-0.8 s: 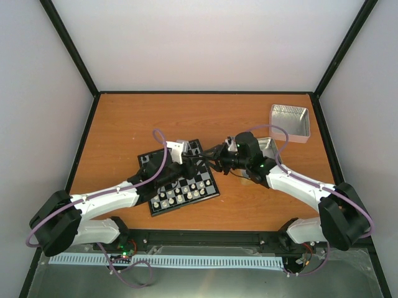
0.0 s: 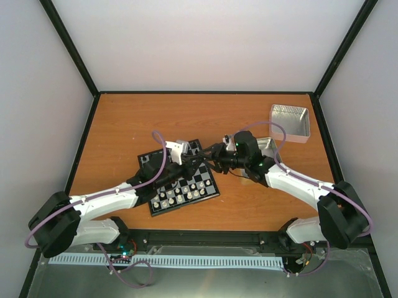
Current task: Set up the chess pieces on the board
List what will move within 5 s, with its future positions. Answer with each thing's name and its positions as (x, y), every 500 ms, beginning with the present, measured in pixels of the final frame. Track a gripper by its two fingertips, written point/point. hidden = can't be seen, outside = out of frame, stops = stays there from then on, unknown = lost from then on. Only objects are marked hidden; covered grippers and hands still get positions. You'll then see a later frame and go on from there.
left gripper: (203, 156)/(204, 160) (197, 159)/(197, 163) (189, 163)/(188, 168) (184, 165)/(183, 171) (182, 166)/(181, 172) (181, 167)/(180, 173) (181, 167)/(180, 173) (181, 168)/(180, 174) (183, 171)/(181, 177) (197, 170)/(195, 177) (201, 169)/(200, 177)
right gripper: (198, 153)/(203, 161) (201, 151)/(205, 159) (207, 151)/(210, 158) (210, 152)/(211, 157) (207, 151)/(209, 156) (206, 151)/(208, 156) (205, 151)/(208, 156) (205, 153)/(207, 157) (205, 154)/(208, 158) (208, 156)/(210, 160) (207, 162)/(209, 166)

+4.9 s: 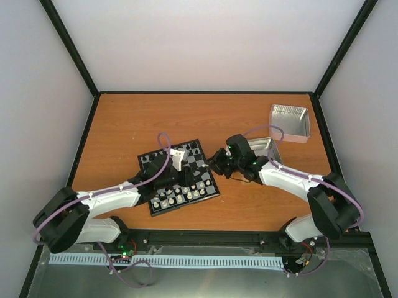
white chess piece: (206, 165) (203, 165) hidden (204, 165) hidden hidden hidden hidden hidden (210, 189) (210, 189)
left gripper: (201, 169)/(200, 178) (201, 168)/(200, 176) (203, 165)/(202, 171) (205, 164)/(204, 167) (205, 176)/(203, 180) (209, 187)/(205, 191) (212, 188)/(207, 191) (213, 188)/(208, 190) (209, 181)/(203, 186) (190, 162)/(185, 176) (105, 152)/(124, 155)
right gripper: (207, 162)/(209, 166) (204, 162)/(207, 166) (202, 161)/(205, 166) (204, 160)/(208, 167) (225, 155)/(227, 163) (246, 154)/(245, 160) (250, 155)/(248, 162) (250, 155)/(248, 163) (251, 155)/(249, 164) (258, 155)/(254, 166) (286, 145)/(280, 165)

